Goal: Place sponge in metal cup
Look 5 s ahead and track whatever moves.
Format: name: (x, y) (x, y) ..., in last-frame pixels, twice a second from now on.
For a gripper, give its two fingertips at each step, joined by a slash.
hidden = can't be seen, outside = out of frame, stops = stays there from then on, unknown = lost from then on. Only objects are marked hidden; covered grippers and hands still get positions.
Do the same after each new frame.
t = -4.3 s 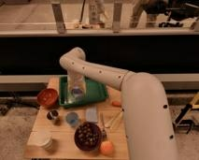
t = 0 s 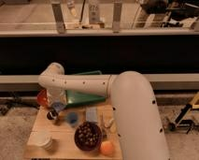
blue sponge: (58, 106) (58, 106) (57, 107) (54, 109) (53, 111) (54, 112) (55, 113) (55, 113) (54, 114) stops
robot's right gripper: (58, 104)/(57, 104) (58, 103)/(57, 104) (57, 103)/(56, 104) (55, 106)/(53, 107) (52, 109)/(51, 110) (56, 110)/(52, 114) (60, 106)/(47, 120) (60, 104)/(46, 121) (59, 103)/(43, 119) stops

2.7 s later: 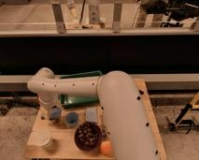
robot's right gripper: (58, 108)/(50, 117) (61, 104)/(46, 121) (60, 104)/(45, 121) (60, 102)/(43, 117) stops

